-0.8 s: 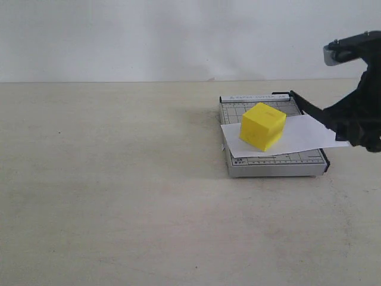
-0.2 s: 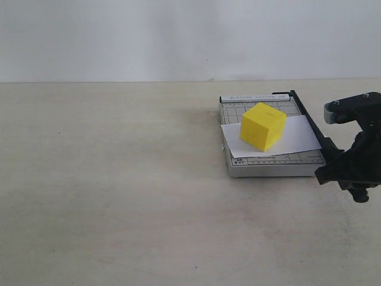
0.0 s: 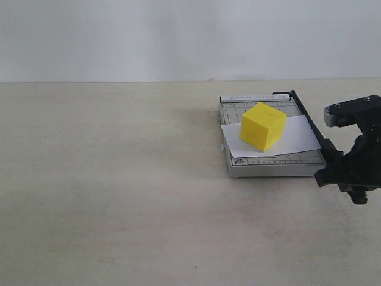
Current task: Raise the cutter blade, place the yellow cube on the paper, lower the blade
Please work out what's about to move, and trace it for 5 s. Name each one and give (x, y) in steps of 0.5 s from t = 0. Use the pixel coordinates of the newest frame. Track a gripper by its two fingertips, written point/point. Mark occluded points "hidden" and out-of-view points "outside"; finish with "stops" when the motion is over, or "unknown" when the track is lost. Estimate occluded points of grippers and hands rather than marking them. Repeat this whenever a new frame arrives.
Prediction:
robot's right gripper: (340, 188)/(355, 184) (338, 187)/(353, 183) (338, 188)/(353, 185) (326, 194)/(360, 184) (319, 114)/(346, 106) (367, 34)/(367, 34) outside outside outside outside outside

